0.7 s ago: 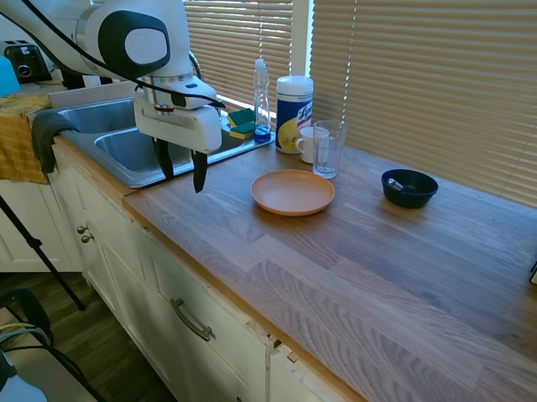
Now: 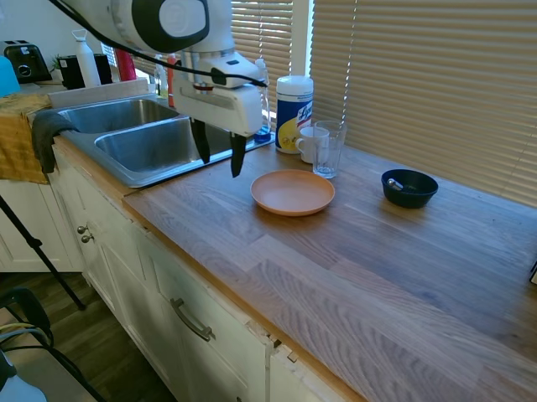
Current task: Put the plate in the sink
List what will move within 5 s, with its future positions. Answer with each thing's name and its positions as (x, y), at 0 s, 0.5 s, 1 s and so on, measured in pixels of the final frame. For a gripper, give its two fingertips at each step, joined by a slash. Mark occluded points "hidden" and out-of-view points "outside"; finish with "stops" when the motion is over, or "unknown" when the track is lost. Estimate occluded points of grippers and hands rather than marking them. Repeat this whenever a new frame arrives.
orange plate: (293, 193) (293, 193) (293, 193) (293, 193) (293, 193) (292, 193) (291, 192) (289, 191) (278, 171) (234, 139) (182, 130)
gripper: (228, 175)/(200, 163) (292, 179)/(263, 163) (319, 190)/(293, 172) (324, 206)/(299, 185) (324, 213)/(299, 190) (324, 213)/(303, 195) (320, 210)/(311, 202) (317, 207)/(316, 205) (312, 189)/(312, 189) (269, 138)/(269, 138) (208, 121)/(208, 121)

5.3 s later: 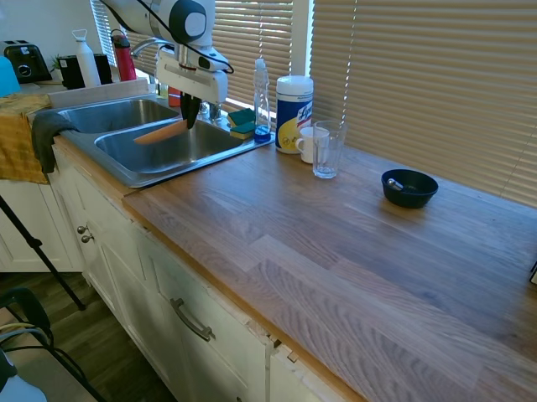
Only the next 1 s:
gripper: (190, 124)/(190, 124) (181, 145)/(181, 145) (180, 165)/(180, 165)

